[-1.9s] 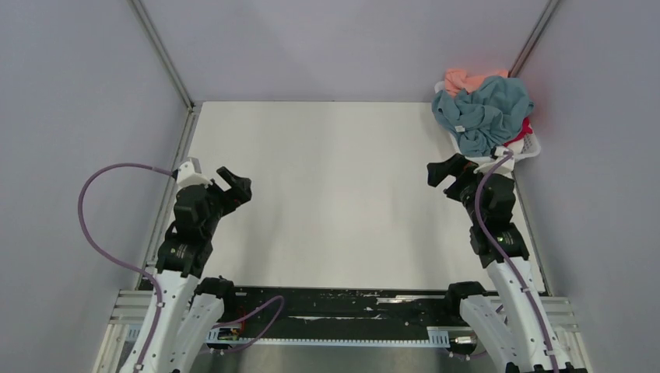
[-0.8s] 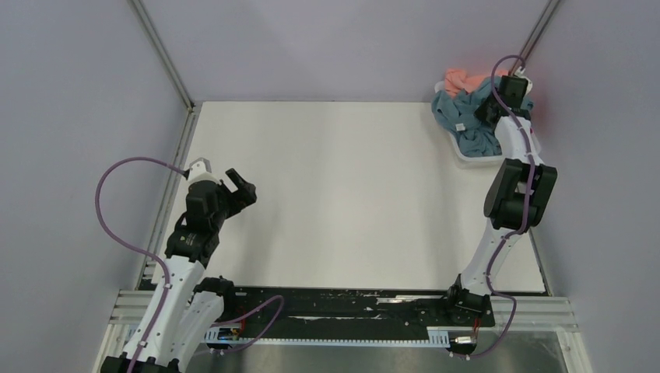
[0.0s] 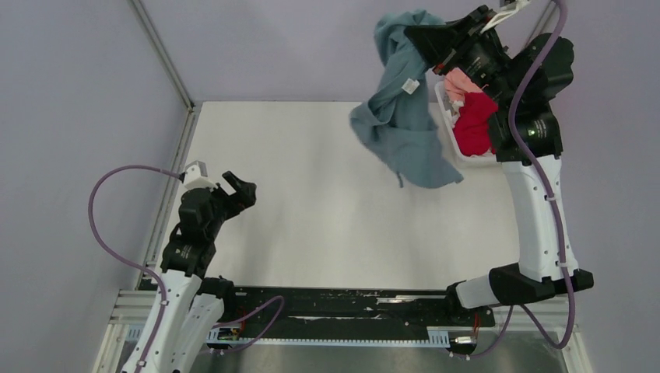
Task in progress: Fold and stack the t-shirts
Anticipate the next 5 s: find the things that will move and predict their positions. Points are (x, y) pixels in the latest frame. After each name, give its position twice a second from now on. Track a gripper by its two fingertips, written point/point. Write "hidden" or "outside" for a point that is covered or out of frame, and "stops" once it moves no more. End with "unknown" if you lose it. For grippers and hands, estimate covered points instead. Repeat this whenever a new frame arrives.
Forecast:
blue-grey t-shirt: (405, 111) (307, 183) (345, 212) (356, 219) (356, 219) (355, 217) (348, 215) (343, 212) (363, 179) (337, 206) (340, 197)
robot's left gripper: (229, 196)/(253, 184) (226, 208)/(249, 192) (243, 209)/(265, 194) (268, 199)/(287, 186) (288, 203)/(296, 198) (288, 195)/(288, 195) (275, 192)/(275, 192) (267, 189)/(267, 189) (225, 151)/(225, 151) (169, 157)/(169, 157) (223, 134)/(223, 134)
robot's right gripper: (413, 26)/(415, 25) (361, 97)/(363, 96) (423, 179)/(443, 189) (445, 178)/(472, 196) (446, 181)/(474, 200) (439, 180)/(467, 196) (415, 178)/(441, 187) (417, 172)/(419, 172) (452, 127)/(453, 127) (492, 123)/(494, 122) (419, 90)/(421, 90)

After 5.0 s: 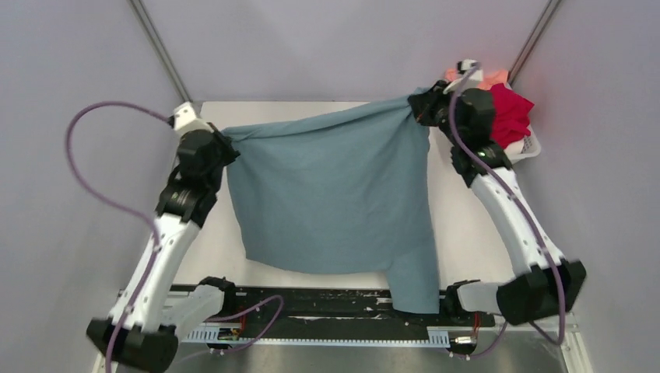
blue-grey t-shirt: (340, 196) (352, 212) (352, 212) (349, 203) (345, 179) stops
robot's left gripper: (228, 138)/(228, 138) (234, 167)/(258, 154) (256, 189)/(279, 175) (271, 214)/(294, 202) (268, 184)/(288, 171) (239, 209)/(260, 190) (233, 239)/(252, 220) (244, 218)/(247, 215) (247, 216)/(247, 216) (246, 213)/(246, 213) (251, 206)/(251, 206)
robot's right gripper: (412, 97)/(414, 97) (377, 132)/(401, 138) (393, 155)/(420, 164) (384, 199)/(409, 209) (376, 167)/(401, 176) (416, 167)/(443, 184) (416, 185)/(442, 200) (414, 187)/(441, 202) (411, 206)/(438, 219) (409, 252)/(424, 258) (413, 237)/(413, 237)

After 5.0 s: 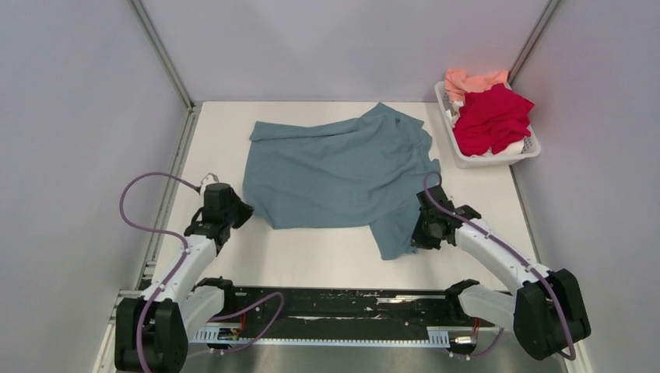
blue-grey t-shirt: (345, 177) (348, 150) (323, 163) (355, 185) (348, 199) (342, 209) (342, 208) (341, 208) (340, 201) stops
robot's left gripper: (251, 208)/(251, 208) (233, 148)/(233, 148) (162, 118)/(162, 118) (109, 126)/(109, 126) (199, 89)/(199, 89) (239, 131)/(262, 123) (243, 131)/(266, 119) (266, 190)/(288, 177) (264, 187)/(286, 175) stops
robot's right gripper: (413, 243)/(414, 244) (432, 147)/(432, 148) (468, 91)/(469, 91) (551, 41)/(552, 41) (428, 47)/(430, 47) (382, 111)/(406, 116) (380, 109)/(405, 115) (372, 136)/(395, 143) (356, 94)/(373, 105) (358, 74)/(376, 85) (357, 105)/(375, 117)

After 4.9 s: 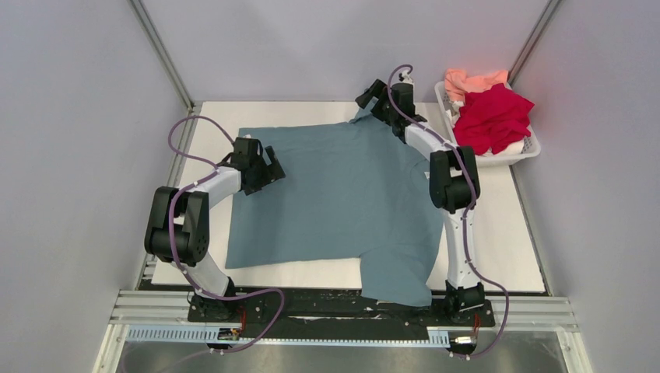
blue-grey t-shirt: (340, 201) (340, 199) (340, 198) (340, 198) (338, 192) (333, 182) stops
robot's left gripper: (261, 187)/(283, 175) (261, 187)/(283, 175) (261, 187)/(283, 176) (255, 189)/(278, 177) (255, 179)/(277, 166) (248, 164)/(269, 151) (215, 201)/(236, 180) (216, 240)/(231, 216) (223, 220)/(229, 209) (229, 213)/(229, 213) (230, 217)/(230, 217)
robot's right gripper: (358, 100)/(377, 112) (342, 101)/(360, 110) (321, 112)/(343, 114) (372, 142)/(397, 146) (378, 172)/(403, 178) (373, 157)/(397, 165) (400, 158)/(426, 170) (392, 177)/(417, 188) (391, 176)/(416, 187) (378, 186)/(405, 193) (358, 268)/(381, 258)

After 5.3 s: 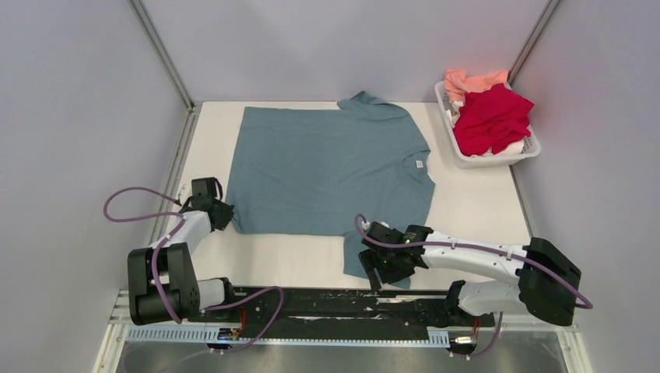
blue-grey t-shirt: (333, 178) (333, 179) (335, 187) (335, 189) (333, 176) (333, 169) (333, 166) stops
robot's left gripper: (230, 217)/(230, 217) (231, 217)/(231, 217) (225, 230)/(225, 230) (220, 231)/(220, 231) (223, 210)/(223, 210) (224, 193)/(224, 193) (223, 192)/(229, 180) (223, 179)/(237, 155) (255, 194)/(273, 175) (253, 203)/(272, 185) (259, 195)/(277, 178)
robot's right gripper: (373, 289)/(394, 280) (386, 283)/(392, 281) (388, 301)/(389, 301) (388, 282)/(389, 282) (396, 206)/(397, 206) (402, 176)/(403, 176) (398, 162)/(400, 162) (387, 151)/(416, 150) (352, 177)/(376, 175) (352, 142)/(377, 140) (370, 166)/(397, 166)

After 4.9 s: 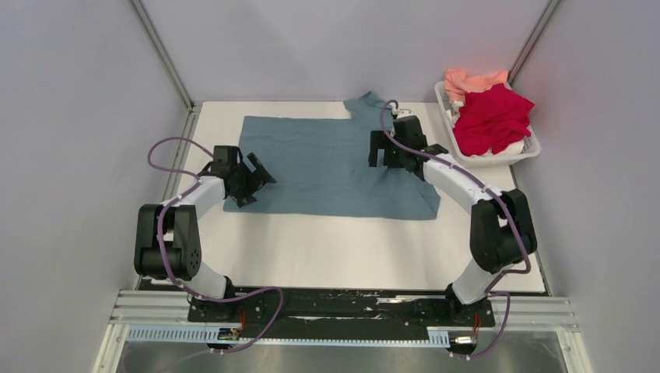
blue-grey t-shirt: (333, 164) (333, 164) (333, 164) (335, 173) (340, 199) (342, 210) (342, 213) stops
robot's left gripper: (257, 198)/(275, 181) (259, 194)/(278, 178) (262, 193)/(281, 176) (265, 202)/(283, 185) (266, 241)/(282, 223) (268, 260)/(282, 239) (260, 255)/(278, 235) (231, 192)/(250, 172) (219, 172)/(238, 154) (218, 168)/(238, 152) (224, 172)/(243, 157)
robot's right gripper: (370, 159)/(398, 159) (367, 152)/(393, 154) (372, 160)/(400, 163) (377, 206)/(404, 212) (387, 250)/(415, 259) (399, 262)/(428, 274) (397, 242)/(426, 254) (363, 141)/(394, 144) (358, 135)/(382, 129) (363, 131)/(383, 124) (369, 131)/(387, 126)

